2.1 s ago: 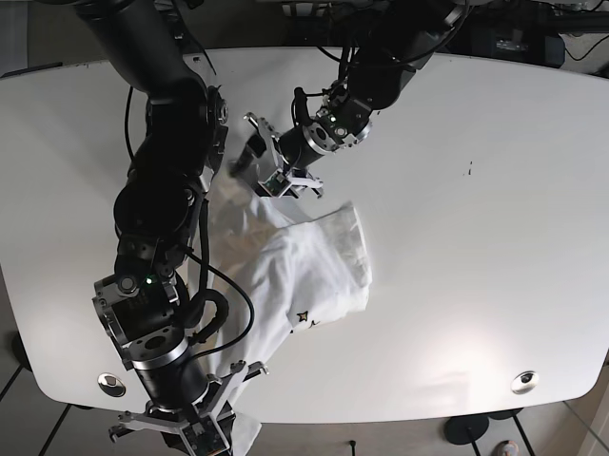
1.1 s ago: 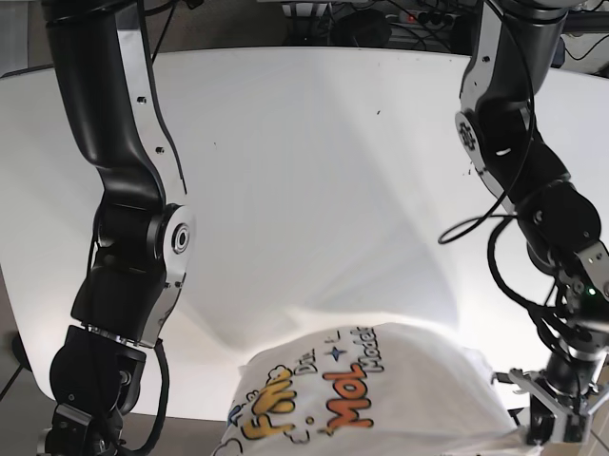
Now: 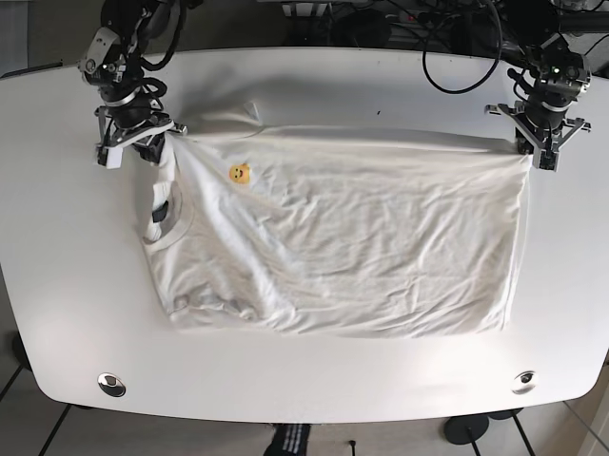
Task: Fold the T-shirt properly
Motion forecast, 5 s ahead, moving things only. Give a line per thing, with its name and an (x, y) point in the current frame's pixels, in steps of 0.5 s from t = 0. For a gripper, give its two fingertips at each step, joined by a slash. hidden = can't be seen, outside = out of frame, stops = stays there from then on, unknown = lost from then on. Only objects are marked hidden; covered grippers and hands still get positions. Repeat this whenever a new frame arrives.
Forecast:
white printed T-shirt: (335, 228) (341, 198) (341, 198) (341, 198) (341, 198) (335, 203) (320, 218) (314, 221) (313, 218) (312, 215) (314, 200)
robot's left gripper: (530, 158)/(528, 158) (541, 131)/(521, 127) (521, 188)/(494, 182) (552, 225)/(525, 233) (527, 253)/(498, 262) (473, 261)/(471, 261) (484, 285)/(483, 284) outside (526, 379)/(525, 379) (503, 203)/(502, 203) (576, 162)/(545, 156)
robot's right gripper: (155, 161)/(152, 160) (164, 133)/(138, 123) (156, 239)/(125, 224) (194, 255)/(167, 245) (179, 244)/(177, 243) (179, 236)/(177, 235) (163, 264)/(161, 264) (84, 452)/(81, 452) (95, 361)/(92, 361) (135, 155)/(132, 155) (140, 112)/(137, 112)

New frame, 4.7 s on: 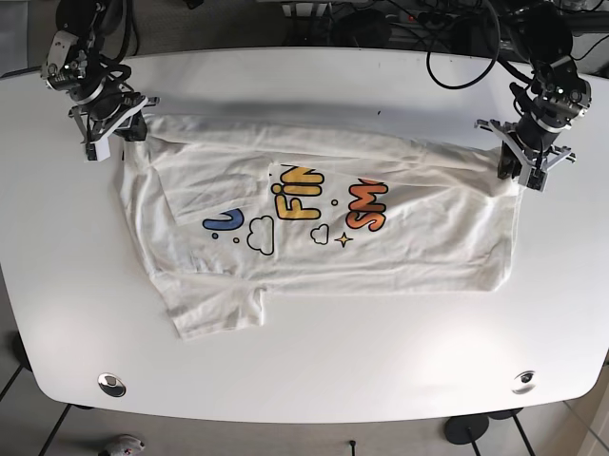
white printed T-shirt: (312, 214) (315, 190) (319, 176) (323, 177) (317, 172) (295, 157) (295, 157) (297, 158) (301, 169) (304, 176) (299, 162)
robot's left gripper: (508, 185)/(506, 184) (582, 160)/(551, 152) (517, 164)/(488, 152) (523, 119)/(515, 117) (533, 96)/(525, 94) (547, 152)/(526, 145) (539, 204)/(518, 197) (540, 233)/(505, 244) (472, 246)/(471, 246) (486, 271)/(485, 270) (493, 229)/(492, 229)
robot's right gripper: (140, 139)/(137, 140) (141, 104)/(119, 109) (162, 116)/(117, 127) (170, 108)/(161, 110) (160, 98)/(152, 100) (130, 148)/(120, 151) (151, 252)/(121, 252) (157, 237)/(154, 237) (158, 238)/(155, 238) (124, 254)/(121, 255) (136, 156)/(134, 156)

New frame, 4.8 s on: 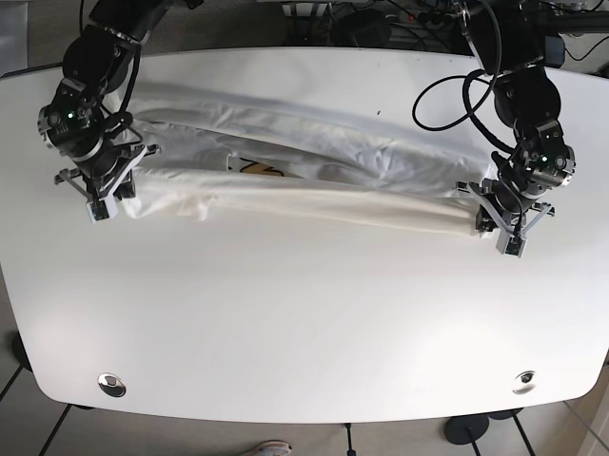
white printed T-shirt: (300, 163) (297, 160) (294, 157) (302, 168) (306, 173) (307, 172) (281, 172) (264, 173) stops
robot's left gripper: (487, 235)/(486, 234) (500, 208)/(487, 204) (469, 212)/(447, 205) (514, 187)/(492, 184) (555, 169)/(525, 176) (505, 170)/(486, 172) (457, 182)/(453, 180) (349, 186)/(345, 184) (301, 196)/(278, 181) (332, 218)/(309, 200) (436, 198)/(414, 193)
robot's right gripper: (129, 196)/(126, 196) (138, 141)/(97, 142) (157, 140)/(146, 141) (168, 191)/(159, 193) (169, 185)/(160, 186) (171, 185)/(162, 186) (172, 185)/(163, 187) (179, 186)/(169, 187) (179, 186)/(170, 187) (181, 194)/(172, 195) (166, 195)/(157, 194)

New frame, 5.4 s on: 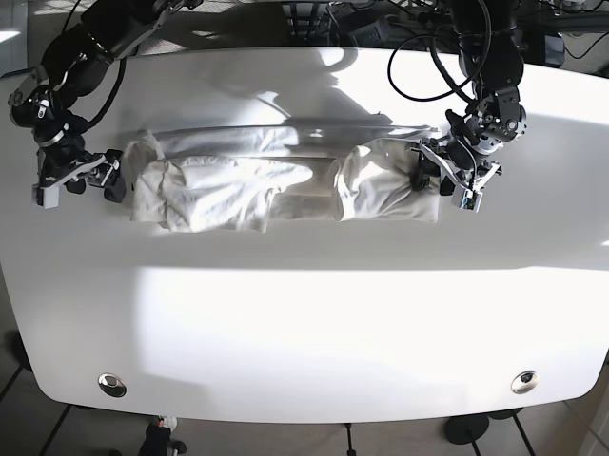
white printed T-shirt: (282, 178) (282, 178) (272, 180) (304, 187) (335, 194) (339, 193) (371, 181) stops
robot's left gripper: (448, 190)/(426, 186) (448, 190)/(426, 186) (441, 186)/(419, 182) (415, 192)/(392, 191) (414, 192)/(392, 190) (415, 190)/(392, 189) (558, 167)/(538, 177) (575, 170)/(554, 179) (565, 176)/(544, 184) (506, 203)/(481, 205) (442, 194)/(416, 189)
robot's right gripper: (117, 200)/(82, 190) (172, 190)/(140, 179) (145, 192)/(142, 192) (214, 214)/(210, 215) (342, 211)/(339, 212) (368, 212)/(363, 214) (438, 173)/(406, 196) (421, 178)/(388, 203) (471, 150)/(442, 184) (413, 139)/(382, 161) (342, 228)/(309, 243)

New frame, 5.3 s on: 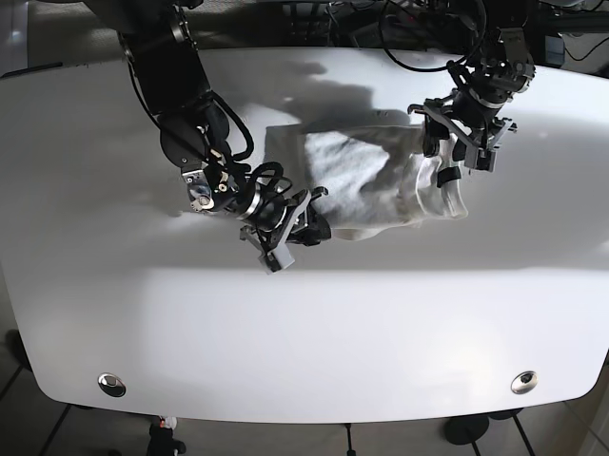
white printed T-shirt: (367, 179) (366, 191) (357, 218) (366, 243) (356, 245) (458, 214) (597, 169) hidden (597, 169) stops
robot's left gripper: (457, 162)/(432, 158) (455, 196)/(434, 193) (411, 282)/(391, 277) (406, 297)/(379, 288) (407, 267)/(365, 259) (543, 246)/(507, 242) outside (526, 273)/(486, 254) (447, 202)/(400, 191) (444, 29)/(409, 26) outside
robot's right gripper: (325, 237)/(317, 240) (312, 222)/(305, 226) (316, 169)/(309, 174) (285, 194)/(277, 199) (275, 198)/(266, 203) (278, 209)/(269, 215) (263, 220)/(254, 225) (220, 233)/(210, 238) (158, 208)/(147, 210) (155, 50)/(146, 50) outside

